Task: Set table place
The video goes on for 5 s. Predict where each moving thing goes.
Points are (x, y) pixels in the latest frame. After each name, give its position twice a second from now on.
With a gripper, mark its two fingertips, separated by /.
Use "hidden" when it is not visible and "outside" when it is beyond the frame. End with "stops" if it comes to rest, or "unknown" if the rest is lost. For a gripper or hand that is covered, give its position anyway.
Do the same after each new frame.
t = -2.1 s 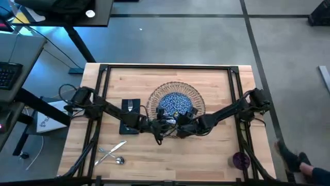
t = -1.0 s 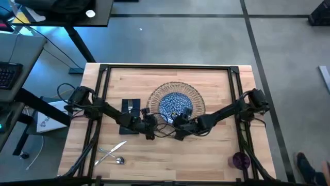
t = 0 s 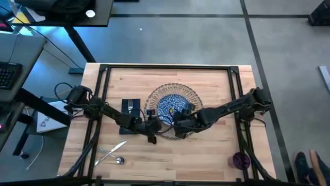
purple cup: (239, 161) hidden hidden hidden hidden hidden hidden hidden hidden (215, 82) (214, 83)
right gripper: (171, 114)/(173, 121) (189, 126)/(194, 130) (207, 139)/(214, 138) (222, 149)/(231, 145) (229, 157)/(239, 151) (227, 155)/(237, 148) (217, 138)/(227, 130) (208, 122)/(216, 113) (205, 101)/(213, 93) (209, 86)/(219, 78) (208, 86)/(219, 79)

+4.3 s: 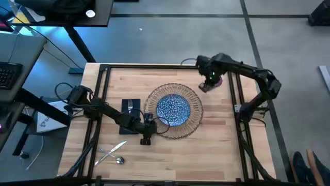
silver spoon: (112, 156) (112, 156) (112, 156) (112, 156) (112, 156) (112, 156) hidden hidden hidden (125, 164) hidden
left gripper: (157, 125)/(156, 129) (157, 125)/(156, 129) (157, 125)/(156, 129) (157, 125)/(156, 129) (158, 126)/(158, 130) (154, 131)/(152, 137) (134, 142)/(130, 150) (117, 150)/(113, 158) (119, 153)/(116, 157) (125, 157)/(123, 161) (115, 165)/(113, 168)
right gripper: (209, 86)/(219, 78) (208, 86)/(219, 79) (207, 86)/(220, 79) (206, 83)/(219, 76) (198, 85)/(208, 79) (187, 102)/(195, 95) (175, 120)/(183, 116) (169, 140)/(175, 134) (167, 155)/(170, 147) (162, 158)/(166, 150) (162, 159)/(166, 151)

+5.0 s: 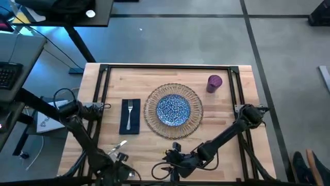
silver spoon: hidden hidden hidden hidden hidden (149, 148) (153, 146) (154, 147) (155, 145) (157, 142) (179, 130)
left gripper: (115, 165)/(113, 168) (129, 164)/(127, 167) (142, 151)/(141, 154) (144, 150)/(142, 153) (145, 148)/(144, 151) (146, 147)/(145, 150) (137, 152)/(136, 159) (133, 154)/(132, 163) (131, 152)/(130, 160) (126, 148)/(126, 156) (123, 146)/(124, 154)
right gripper: (162, 159)/(166, 151) (161, 157)/(164, 149) (160, 157)/(163, 149) (159, 156)/(162, 148) (157, 154)/(160, 147) (155, 153)/(158, 146) (153, 149)/(154, 144) (151, 148)/(152, 145) (153, 147)/(153, 144) (155, 143)/(156, 140) (177, 131)/(179, 128)

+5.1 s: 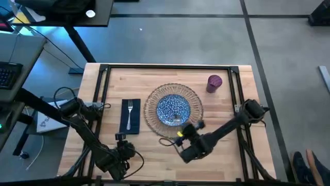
silver spoon: (183, 128) (203, 122) (210, 118) (217, 117) hidden hidden hidden (223, 117) stops
left gripper: (122, 146)/(123, 154) (121, 146)/(123, 154) (120, 146)/(123, 154) (120, 146)/(123, 154) (119, 146)/(122, 154) (118, 147)/(122, 154) (118, 147)/(122, 153) (118, 147)/(122, 153) (115, 148)/(119, 154) (112, 150)/(116, 154) (109, 151)/(112, 155)
right gripper: (181, 128)/(184, 126) (201, 122)/(205, 121) (209, 119)/(212, 118) (216, 117)/(219, 116) (218, 116)/(221, 116) (219, 116)/(223, 115) (220, 116)/(224, 115) (218, 116)/(226, 115) (215, 115)/(224, 114) (212, 115)/(222, 113) (209, 114)/(219, 112)

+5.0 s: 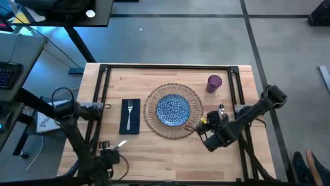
silver table knife: (110, 153) (112, 152) hidden (114, 152) (119, 152) (125, 151) (126, 152) (128, 152) (134, 153) (140, 151) (140, 151)
left gripper: (109, 151)/(112, 155) (112, 151)/(114, 154) (117, 151)/(118, 154) (115, 151)/(116, 154) (120, 150)/(120, 154) (126, 150)/(127, 154) (120, 154)/(120, 161) (117, 155)/(116, 161) (118, 153)/(118, 160) stops
right gripper: (209, 114)/(219, 112) (182, 131)/(194, 126) (160, 142)/(174, 136) (146, 151)/(157, 145) (143, 151)/(150, 146) (142, 150)/(145, 146) (139, 147)/(142, 145) (141, 148)/(143, 146) (149, 151)/(150, 147) (151, 151)/(153, 148) (148, 151)/(152, 148)

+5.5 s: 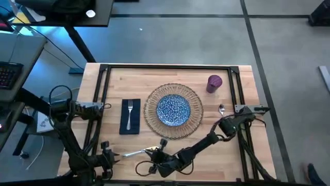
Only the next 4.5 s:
left gripper: (120, 154)/(120, 161) (121, 155)/(121, 161) (124, 156)/(123, 162) (123, 155)/(123, 162) (122, 154)/(122, 161) (123, 153)/(124, 161) (125, 153)/(126, 161) (129, 153)/(129, 161) (130, 153)/(130, 159) (132, 153)/(131, 157)
right gripper: (145, 151)/(152, 148) (147, 150)/(153, 148) (149, 150)/(153, 147) (152, 150)/(154, 147) (156, 150)/(157, 147) (154, 150)/(155, 147) (151, 151)/(151, 148) stops

